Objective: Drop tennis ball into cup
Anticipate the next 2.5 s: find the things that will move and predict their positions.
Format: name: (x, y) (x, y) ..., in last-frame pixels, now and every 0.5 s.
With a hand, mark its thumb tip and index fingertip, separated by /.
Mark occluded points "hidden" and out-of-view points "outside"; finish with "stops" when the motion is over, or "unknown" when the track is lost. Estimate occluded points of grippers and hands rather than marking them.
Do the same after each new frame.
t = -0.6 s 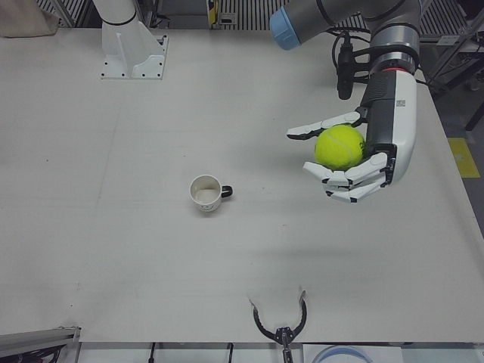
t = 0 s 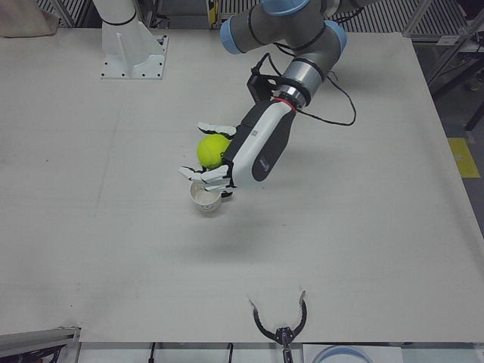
yellow tennis ball: (214, 152) (207, 155) (200, 159) (194, 163) (199, 173) (204, 184)
five-fingered robot hand: (199, 126)/(180, 170) (191, 128)/(174, 175) (183, 129)/(168, 181) (176, 129)/(164, 186) (174, 124)/(165, 194) (172, 118)/(167, 201)

